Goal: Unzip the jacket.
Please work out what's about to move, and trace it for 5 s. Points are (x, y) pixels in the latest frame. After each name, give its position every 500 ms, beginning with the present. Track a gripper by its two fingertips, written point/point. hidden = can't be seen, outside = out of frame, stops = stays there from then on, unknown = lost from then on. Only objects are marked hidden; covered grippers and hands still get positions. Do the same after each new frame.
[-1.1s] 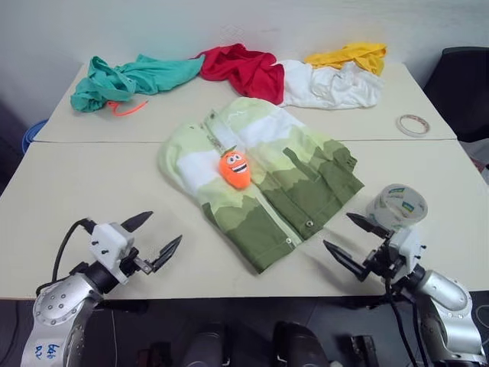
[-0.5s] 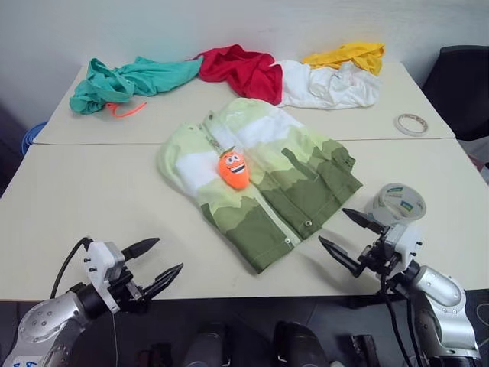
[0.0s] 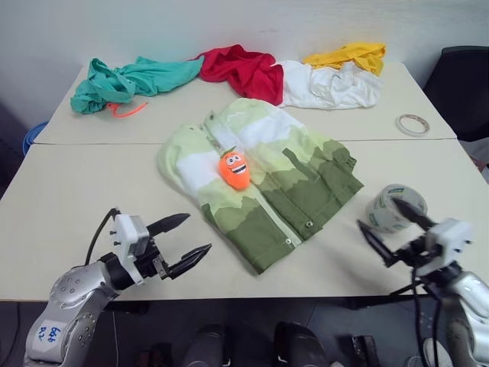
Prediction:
green and white jacket: (261, 179) (247, 180) (260, 179) (257, 179) (254, 180) (254, 180) (254, 180) (260, 179) (272, 181) (273, 207) (274, 222)
orange carrot plush zipper pull: (235, 169) (221, 171) (233, 170) (230, 170) (227, 170) (227, 170) (227, 170) (233, 171) (252, 183) (273, 216) (281, 233)
clear packing tape roll: (397, 209) (382, 201) (396, 208) (427, 201) (455, 193) (455, 193) (456, 194) (458, 195) (461, 198) stops
left gripper: (190, 215)/(212, 245) (227, 212)/(242, 248) (215, 188)/(236, 221) (213, 189)/(234, 221) (209, 192)/(229, 219) (162, 175)/(185, 200) (135, 161)/(156, 186) (176, 166)/(185, 189) (193, 201)/(197, 206) (210, 259)/(216, 268) (200, 259)/(206, 286)
right gripper: (391, 197)/(357, 220) (429, 200)/(397, 225) (387, 199)/(370, 215) (422, 192)/(406, 201) (456, 177)/(439, 187) (354, 202)/(344, 227) (265, 226)/(261, 263) (244, 245)/(242, 269) (287, 246)/(286, 251) (331, 252)/(332, 257) (350, 247)/(351, 270)

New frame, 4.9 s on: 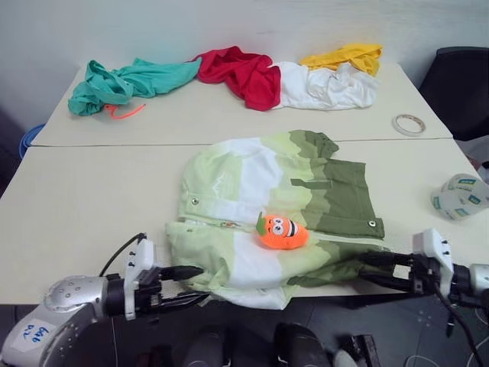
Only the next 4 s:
orange carrot plush zipper pull: (282, 232) (280, 236) (277, 236) (391, 232) (441, 217) (461, 202) (440, 195) (414, 205) (424, 212)
clear packing tape roll: (461, 198) (461, 198) (459, 192) (458, 192) (458, 190) (457, 188) (454, 187) (452, 188) (458, 193)
left gripper: (204, 271)/(211, 294) (186, 211)/(189, 254) (224, 215)/(225, 247) (214, 214)/(222, 244) (209, 209)/(220, 237) (204, 207)/(216, 234) (194, 208)/(205, 234) (172, 217)/(185, 245) (147, 237)/(162, 271)
right gripper: (355, 257)/(358, 275) (330, 209)/(327, 250) (280, 225)/(274, 253) (386, 233)/(381, 242) (441, 218)/(436, 227) (465, 203)/(460, 212) (474, 193)/(462, 207) (444, 198)/(427, 224) (341, 214)/(338, 255)

